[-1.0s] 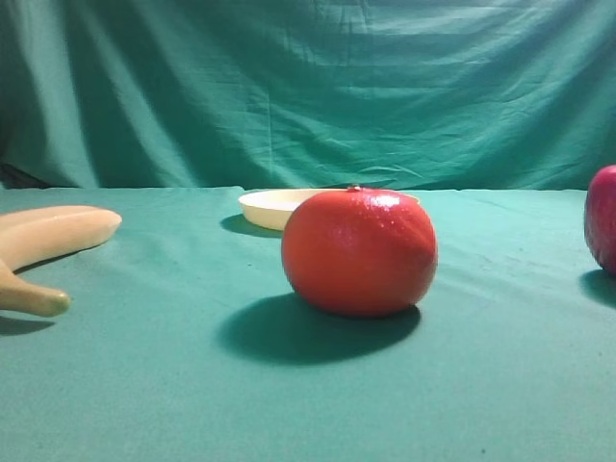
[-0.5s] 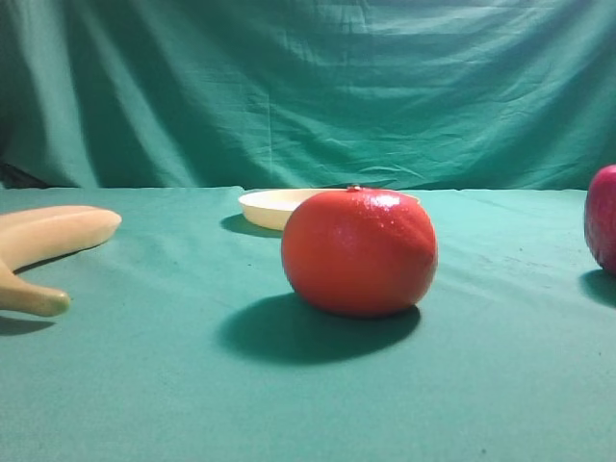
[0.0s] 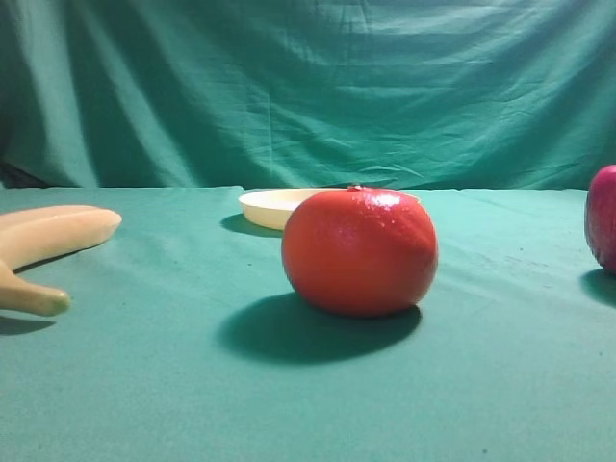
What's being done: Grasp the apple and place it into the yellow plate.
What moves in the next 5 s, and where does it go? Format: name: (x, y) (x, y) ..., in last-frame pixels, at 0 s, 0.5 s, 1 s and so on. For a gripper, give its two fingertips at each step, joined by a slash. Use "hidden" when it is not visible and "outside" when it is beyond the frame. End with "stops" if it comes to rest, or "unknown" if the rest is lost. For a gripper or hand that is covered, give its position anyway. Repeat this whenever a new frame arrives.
red apple: (614, 220) (614, 220) (614, 220) (614, 220) (614, 220) (614, 220) (566, 138) (502, 82) (423, 125) (345, 168) (321, 181)
black robot gripper: outside outside outside outside outside (580, 232)/(614, 228) (518, 145)/(599, 137) (447, 87)/(560, 75) (374, 132)/(474, 123) (302, 178)/(387, 170) (327, 85)/(368, 83)

